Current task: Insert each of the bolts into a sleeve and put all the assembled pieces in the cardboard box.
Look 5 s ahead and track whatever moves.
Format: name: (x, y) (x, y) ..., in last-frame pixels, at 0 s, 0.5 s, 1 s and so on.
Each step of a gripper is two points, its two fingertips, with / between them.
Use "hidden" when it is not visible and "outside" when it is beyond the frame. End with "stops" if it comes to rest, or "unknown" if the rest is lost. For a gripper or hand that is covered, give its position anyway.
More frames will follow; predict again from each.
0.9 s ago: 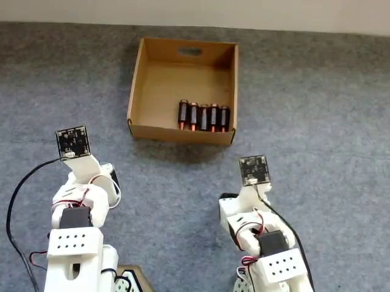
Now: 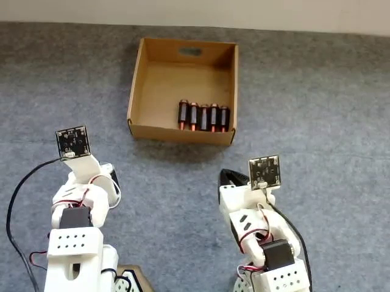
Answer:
left gripper: (97, 172)/(94, 173) (97, 172)/(94, 173) (97, 172)/(94, 173) (97, 177)/(94, 177) (98, 170)/(95, 171) (102, 162)/(99, 164) (105, 173)/(101, 174) (105, 192)/(102, 192) (106, 210)/(102, 210) (104, 218)/(100, 218) (102, 218)/(99, 218)
right gripper: (221, 172)/(224, 170) (235, 167)/(238, 166) stops

